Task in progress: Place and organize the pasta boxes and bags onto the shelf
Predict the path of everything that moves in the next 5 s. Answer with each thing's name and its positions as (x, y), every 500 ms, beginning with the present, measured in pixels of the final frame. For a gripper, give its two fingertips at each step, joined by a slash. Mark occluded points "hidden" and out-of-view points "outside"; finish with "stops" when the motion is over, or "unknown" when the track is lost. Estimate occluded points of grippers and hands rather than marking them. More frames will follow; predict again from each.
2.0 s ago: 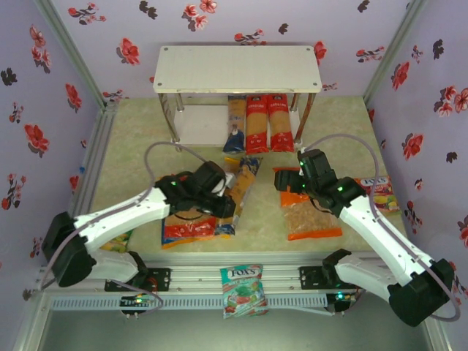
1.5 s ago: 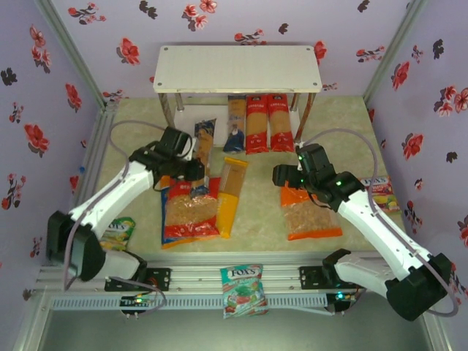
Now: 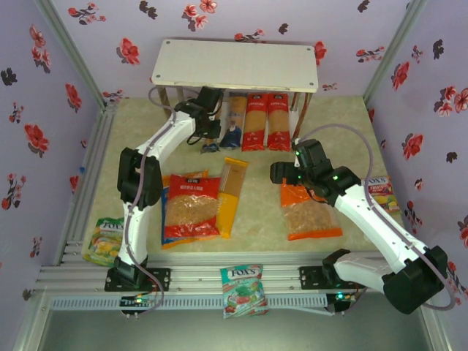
red pasta bag: (192, 207) (192, 207) (192, 207) (192, 207) (192, 207) (189, 207) (183, 207) (177, 207) stops
blue pasta bag with orange edges: (186, 209) (186, 209) (186, 209) (186, 209) (186, 209) (184, 209) (179, 209) (174, 210) stops
robot's left gripper: (209, 132)/(211, 133) (211, 131)/(214, 131) (206, 128)/(220, 131) (201, 121)/(222, 125) (230, 165)/(248, 177) (225, 207)/(240, 212) (215, 207)/(232, 212) (208, 209)/(228, 215) (214, 211)/(234, 218) (225, 212)/(227, 212) (223, 211)/(225, 212)

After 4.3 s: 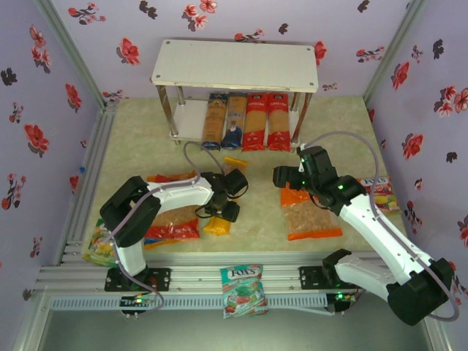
yellow spaghetti pack: (227, 196) (227, 196) (228, 196) (229, 196) (217, 169) (205, 142) (195, 120) stops
robot's left gripper: (218, 213)/(231, 217) (225, 210)/(227, 211) (221, 215)/(223, 216) (220, 214)/(222, 215) (197, 172)/(199, 173) (192, 145)/(195, 145) (193, 135)/(195, 136) (190, 131)/(192, 131) (187, 128)/(197, 131) (187, 129)/(202, 132) (175, 147)/(192, 149)
robot's right gripper: (279, 173)/(304, 174) (280, 173)/(305, 174) (280, 173)/(305, 174) (279, 172)/(305, 174) (277, 171)/(302, 173) (276, 166)/(301, 168) (274, 167)/(299, 169) (274, 168)/(299, 169) (274, 168)/(299, 169) (273, 168)/(299, 169) (244, 190)/(264, 189)

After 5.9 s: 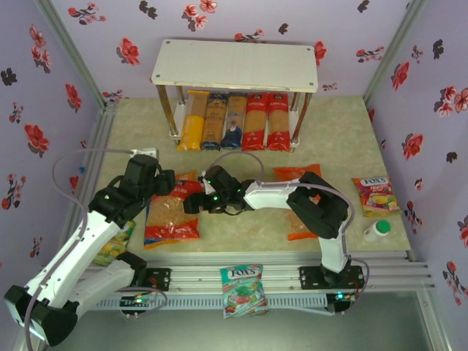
red pasta bag: (175, 208) (173, 207) (208, 203) (240, 204) (249, 204) stops
blue pasta bag with orange edges: (171, 210) (171, 210) (171, 210) (171, 210) (171, 210) (171, 210) (171, 209) (184, 202) (195, 197) stops
robot's left gripper: (150, 175)/(168, 174) (148, 176)/(166, 175) (152, 180)/(170, 179) (156, 190)/(174, 189) (154, 198)/(171, 197) (153, 205)/(170, 203) (155, 213)/(172, 211) (173, 201)/(188, 201) (183, 197)/(199, 197) (140, 154)/(158, 145) (154, 134)/(170, 130)
robot's right gripper: (186, 209)/(202, 209) (189, 207)/(191, 206) (222, 197)/(224, 197) (254, 199)/(255, 199) (255, 196)/(274, 193) (264, 182)/(287, 178) (265, 182)/(287, 178) (266, 180)/(290, 176) (281, 172)/(304, 173) (283, 161)/(305, 164) (281, 157)/(303, 160)

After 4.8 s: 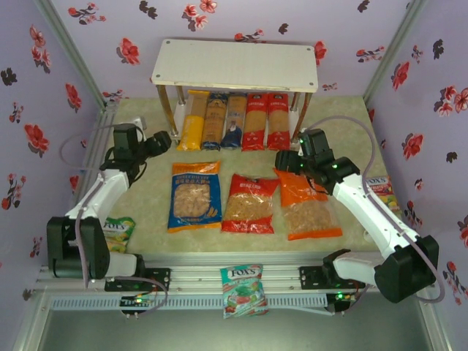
yellow spaghetti pack: (194, 120) (194, 120) (194, 120) (194, 119) (195, 123) (197, 127) stops
robot's left gripper: (150, 143)/(166, 136) (156, 121)/(172, 119) (166, 115)/(173, 114) (169, 114)/(169, 114) (170, 119)/(171, 119) (171, 127)/(171, 127) (181, 126)/(190, 128) (179, 155)/(189, 157) (181, 175)/(191, 175) stops
robot's right gripper: (281, 159)/(303, 162) (282, 157)/(303, 160) (283, 157)/(305, 161) (284, 157)/(305, 161) (284, 157)/(305, 161) (286, 156)/(307, 160) (289, 162)/(313, 166) (296, 193)/(324, 196) (296, 200)/(322, 204) (294, 202)/(315, 206) (300, 200)/(302, 200)

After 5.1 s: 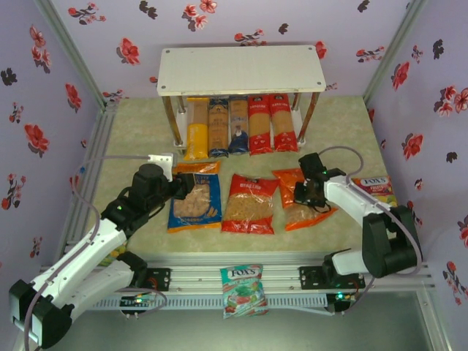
orange pasta bag: (303, 197) (317, 180) (325, 92) (313, 46) (302, 42) (297, 52) (294, 56) stops
robot's right gripper: (301, 200)/(303, 201) (317, 179)/(320, 180) (337, 96)/(340, 97) (306, 46)/(309, 46) (301, 41)/(303, 42) (294, 50)/(300, 52) (282, 52)/(309, 59) (309, 41)/(314, 43) (303, 50)/(304, 50) (301, 58)/(301, 58) (290, 57)/(301, 61)

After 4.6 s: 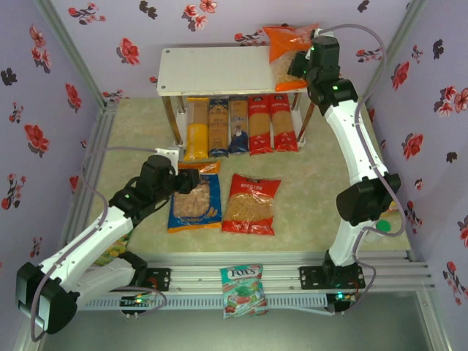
blue pasta bag with orange edges: (195, 197) (195, 197) (195, 197) (195, 197) (195, 197) (195, 194) (195, 191) (197, 189) (191, 203) (191, 161) (191, 119)
orange pasta bag: (293, 57) (294, 60) (295, 62) (299, 64) stops
robot's left gripper: (185, 171)/(196, 172) (185, 171)/(197, 172) (185, 173)/(197, 174) (183, 189)/(199, 190) (182, 195)/(202, 195) (183, 195)/(205, 194) (189, 192)/(200, 192) (198, 191)/(198, 191) (189, 199)/(189, 199) (187, 182)/(187, 182) (187, 121)/(187, 121)
robot's right gripper: (300, 59)/(300, 59) (289, 57)/(301, 61) (286, 60)/(303, 65) (283, 69)/(308, 69) (262, 141)/(286, 137) (265, 148)/(289, 143) (264, 148)/(289, 143) (264, 147)/(289, 143) (268, 146)/(294, 142) stops

